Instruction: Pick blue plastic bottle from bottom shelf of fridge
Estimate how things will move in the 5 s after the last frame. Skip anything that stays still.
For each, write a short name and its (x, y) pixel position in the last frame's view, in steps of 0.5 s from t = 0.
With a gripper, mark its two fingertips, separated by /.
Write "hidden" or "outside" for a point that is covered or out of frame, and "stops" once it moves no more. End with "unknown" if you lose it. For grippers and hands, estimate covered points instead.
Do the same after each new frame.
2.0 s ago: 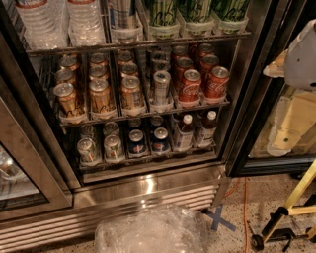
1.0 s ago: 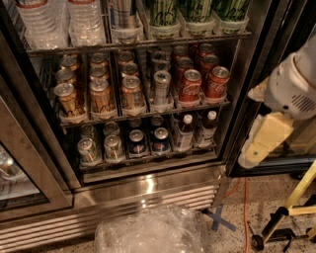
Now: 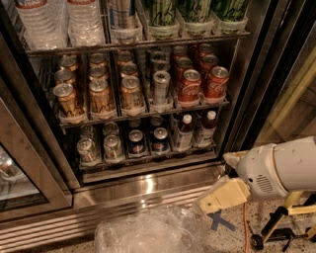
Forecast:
robot gripper: (195, 209)/(224, 156) (177, 208)/(210, 162) (160, 207)/(197, 168) (150, 203)/(190, 171) (154, 195)/(197, 170) (158, 187)/(204, 168) (159, 182)/(205, 168) (157, 171)/(203, 160) (158, 162)/(206, 156) (160, 157)/(208, 154) (163, 155)/(206, 152)

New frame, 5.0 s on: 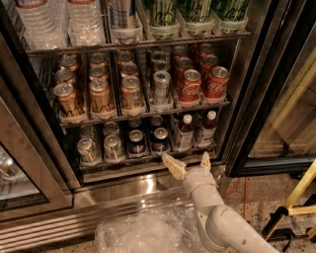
robot gripper: (163, 155)/(206, 152) (171, 153)/(196, 152) (182, 152)/(189, 152) (183, 149)/(196, 148) (175, 147)/(208, 149) (172, 147)/(217, 149) (185, 141)/(223, 143) (197, 137)/(223, 137) (201, 135)/(224, 135) stops

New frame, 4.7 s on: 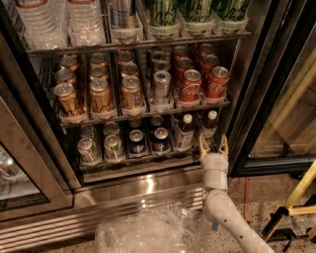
robot gripper: (201, 135)/(225, 135) (201, 134)/(223, 135) (200, 133)/(221, 134) (199, 132)/(219, 132) (195, 128)/(217, 128) (195, 126)/(218, 126) (195, 125)/(217, 125) (195, 124)/(216, 124) (195, 124)/(217, 124) (196, 123)/(218, 123) (197, 121)/(220, 122)

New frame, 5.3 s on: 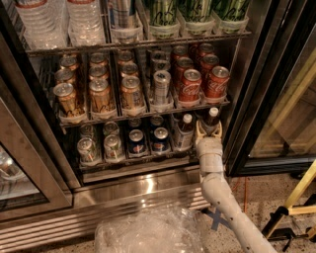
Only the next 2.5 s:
plastic bottle with white cap: (208, 126) (207, 129) (205, 133) (201, 135) (198, 138) (196, 139)
robot gripper: (198, 121)/(220, 122) (197, 121)/(220, 124) (195, 124)/(218, 127) (191, 129)/(215, 130) (187, 133)/(212, 132) (185, 136)/(210, 133)

